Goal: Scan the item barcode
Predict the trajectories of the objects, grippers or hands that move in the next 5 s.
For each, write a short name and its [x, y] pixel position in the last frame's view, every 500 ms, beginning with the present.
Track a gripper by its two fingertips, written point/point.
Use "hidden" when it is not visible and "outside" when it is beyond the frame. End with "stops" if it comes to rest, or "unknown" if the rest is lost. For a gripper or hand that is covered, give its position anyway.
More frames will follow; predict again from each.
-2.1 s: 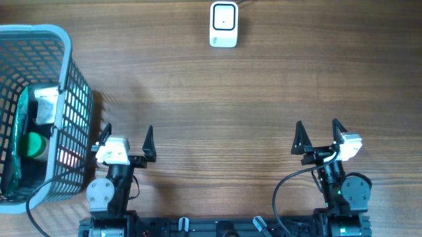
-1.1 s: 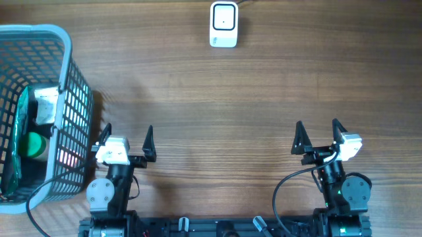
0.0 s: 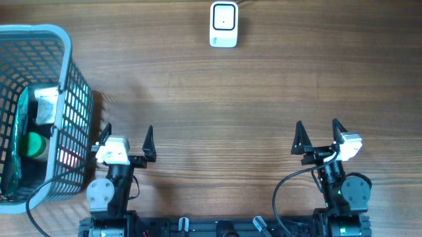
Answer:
green-lidded jar: [36, 146] [36, 146] hidden [36, 146] [36, 146] [36, 146] [28, 134] [32, 92] [112, 74] [168, 97] [223, 119]
green 3M gloves pack: [18, 140] [18, 140] [18, 140] [18, 140] [18, 140] [18, 139] [22, 139] [35, 140] hidden hidden [34, 141]
robot's left gripper: [113, 123]/[149, 126] [118, 123]/[153, 127] [101, 93]/[142, 98] outside/[21, 47] [31, 152]/[37, 116] [34, 165]/[40, 132] [37, 160]/[40, 144] outside [149, 78]/[164, 68] [203, 101]/[218, 109] [227, 110]/[242, 123]

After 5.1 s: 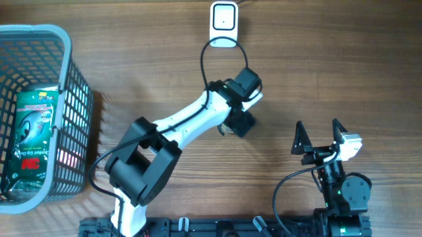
small pink packet: [68, 158] [68, 158] [68, 158] [68, 158] [69, 157] [54, 135] [62, 104] [141, 102] [158, 128] [180, 132] [190, 130]
robot's left gripper: [228, 109]/[246, 127] [68, 52]/[111, 30] [31, 158]/[36, 119] [57, 157]/[68, 130] [68, 162]/[80, 137] [71, 154]/[72, 154] [13, 59]/[13, 59] [142, 91]/[143, 91] [160, 128]/[160, 128] [188, 118]/[188, 118] [187, 139]/[201, 119]

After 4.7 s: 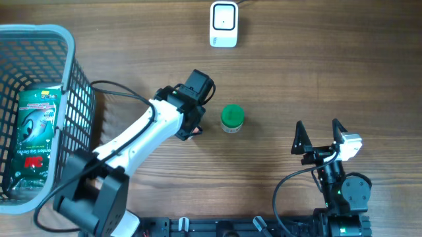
robot's left gripper: [189, 123]/[189, 123] [187, 137]/[209, 112] [40, 81]/[67, 41] [5, 144]/[16, 107] [49, 135]/[63, 104] [80, 136]/[87, 106] [84, 119]/[84, 118] [32, 101]/[35, 89] [70, 138]/[79, 106] [78, 144]/[86, 116] [74, 137]/[79, 119]

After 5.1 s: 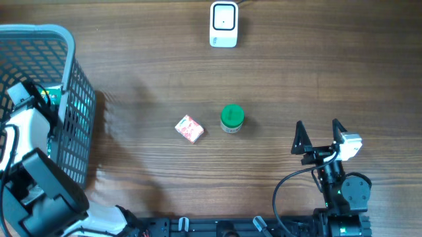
green-lidded jar: [232, 118] [232, 118] [232, 118] [247, 125] stops
teal wipes packet: [76, 115] [5, 58] [191, 88] [210, 116] stops
green 3M gloves pack: [35, 140] [40, 137] [40, 137] [40, 137] [40, 137] [40, 137] [40, 137] [40, 137] [40, 137] [40, 137] [39, 130]
robot's left gripper: [77, 130]/[79, 125] outside [180, 91]/[180, 91] [186, 117]/[215, 117] [136, 84]/[174, 84] [49, 83]/[91, 64] [15, 85]/[56, 59] outside [19, 125]/[56, 111] [41, 142]/[76, 137] [55, 138]/[55, 138]

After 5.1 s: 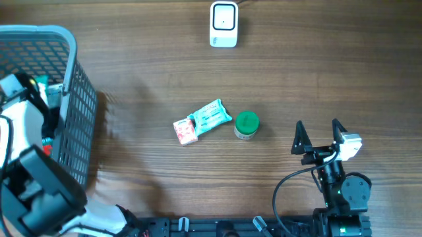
green 3M gloves pack: [38, 128] [16, 99] [31, 75] [113, 72] [218, 132] [214, 165] stops
robot's left gripper: [49, 130]/[49, 130] [20, 101]/[20, 101] outside [102, 60]/[102, 60] [224, 95]/[224, 95] [199, 70]/[216, 70] outside [19, 111]/[54, 102] [38, 108]/[69, 97] [51, 108]/[68, 81] [65, 106]/[86, 82]

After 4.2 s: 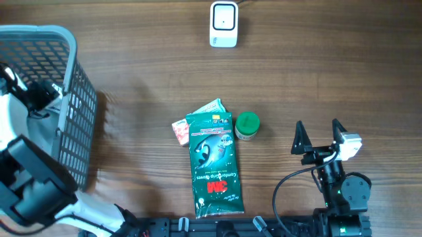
white pouch: [55, 101] hidden hidden hidden [155, 86] hidden [251, 70] [276, 96] [280, 118] [278, 130] [278, 130]
robot's left gripper: [26, 111]/[53, 92] [60, 100]/[79, 74] [69, 111]/[90, 88] [71, 117]/[80, 109] [104, 91]/[116, 82] [198, 120]/[212, 118] [242, 85]/[254, 85] [279, 112]/[290, 114] [276, 113]/[292, 116] [273, 88]/[291, 92] outside/[153, 10]

